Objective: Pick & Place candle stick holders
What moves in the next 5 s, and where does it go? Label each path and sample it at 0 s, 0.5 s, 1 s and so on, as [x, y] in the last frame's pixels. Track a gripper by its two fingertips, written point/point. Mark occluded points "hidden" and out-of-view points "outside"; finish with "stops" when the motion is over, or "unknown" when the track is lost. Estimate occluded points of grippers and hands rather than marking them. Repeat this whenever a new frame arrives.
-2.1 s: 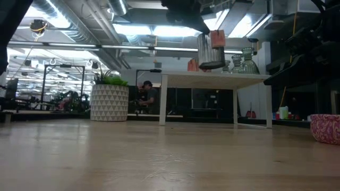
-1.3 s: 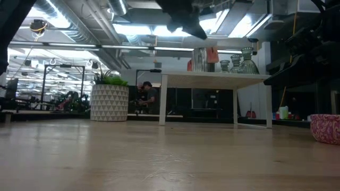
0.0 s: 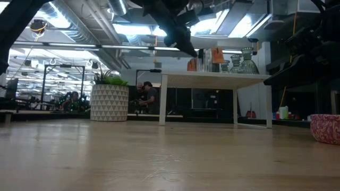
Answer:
left gripper: [197, 56]/[192, 54] [197, 41]/[193, 39] [182, 47]/[179, 46] [177, 71]/[175, 68] [186, 48]/[188, 46] outside outside outside outside outside [0, 125]/[10, 106]

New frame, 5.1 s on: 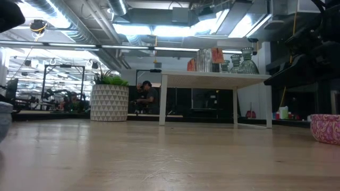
blue patterned candle tin: [1, 123] [31, 124] [79, 117] [78, 122] [78, 122] [78, 122] [78, 122] [70, 122] [67, 122] [65, 123] [78, 96]
left gripper: [0, 125]/[10, 106] [10, 125]/[59, 109] [120, 114]/[139, 102] [153, 88]/[162, 88] [93, 88]/[126, 93] [92, 91]/[127, 96] [80, 104]/[119, 102] [45, 135]/[91, 125] [38, 142]/[83, 131] [40, 143]/[80, 131] [58, 112]/[93, 105]

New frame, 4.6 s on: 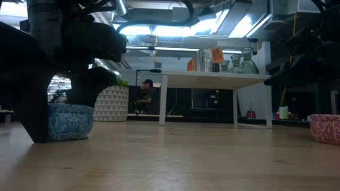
blue patterned candle tin: [64, 123] [81, 89] [117, 65] [153, 58] [168, 45] [173, 58] [176, 65] stops
left gripper: [40, 143]/[80, 132] [63, 105]/[97, 98] [113, 74]/[125, 71] [160, 62]/[153, 60] [177, 48]/[164, 48] [182, 62]/[166, 62] [185, 68]/[167, 68] [185, 57]/[171, 57] [183, 46]/[175, 46] [182, 46]/[177, 45] [182, 46]/[177, 45]

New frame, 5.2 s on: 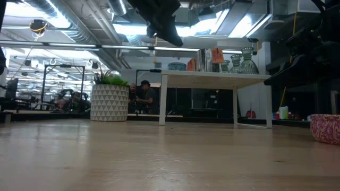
left gripper: [182, 46]/[177, 45] [183, 54]/[179, 53] [184, 62]/[180, 60] [180, 66]/[177, 64] [177, 69]/[174, 67] [178, 70]/[175, 68] [176, 73]/[173, 72] [181, 58]/[178, 57] [186, 43]/[183, 42] [183, 42]/[180, 41] [190, 36]/[187, 35]

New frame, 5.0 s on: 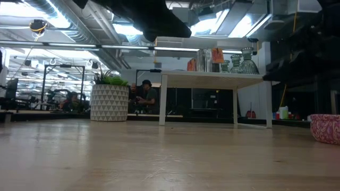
pink patterned candle tin: [330, 129] [330, 129] [330, 129] [330, 129] [330, 129] [305, 129] [255, 128] [194, 128] [172, 129] stops
left gripper: [190, 36]/[187, 35] [190, 39]/[187, 38] [191, 42]/[187, 41] [190, 44]/[187, 43] [179, 58]/[176, 57] [159, 89]/[158, 87] [142, 112]/[145, 110] [131, 118]/[135, 114] [131, 99]/[135, 97] [168, 66]/[167, 63] [179, 84]/[178, 81]
right gripper: [263, 79]/[265, 77] [267, 62]/[267, 60] [277, 54]/[272, 50] [318, 83]/[297, 77] [339, 112]/[322, 105] [325, 128]/[309, 120] [287, 135]/[269, 126] [232, 135]/[221, 126] [243, 82]/[223, 87] outside outside

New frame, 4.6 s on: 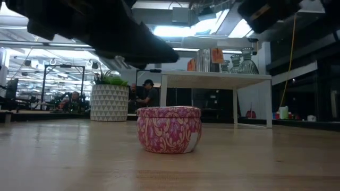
pink patterned candle tin: [169, 129] [170, 129] [161, 128] [136, 124] [115, 121] [110, 120] stops
dark floral candle tin: hidden hidden hidden hidden hidden hidden hidden hidden [154, 125] [131, 124] [130, 125]
left gripper: [177, 59]/[175, 56] [179, 90]/[179, 88] [170, 110]/[172, 107] [141, 110]/[144, 108] [122, 105]/[126, 103] [130, 91]/[134, 89] [147, 84]/[150, 81] [158, 84]/[161, 82] [160, 88]/[164, 85] [148, 100]/[152, 97] [142, 99]/[146, 96]
right gripper: outside outside outside outside outside outside outside outside [184, 122]/[180, 117] [188, 77]/[185, 73] [226, 43]/[223, 38]

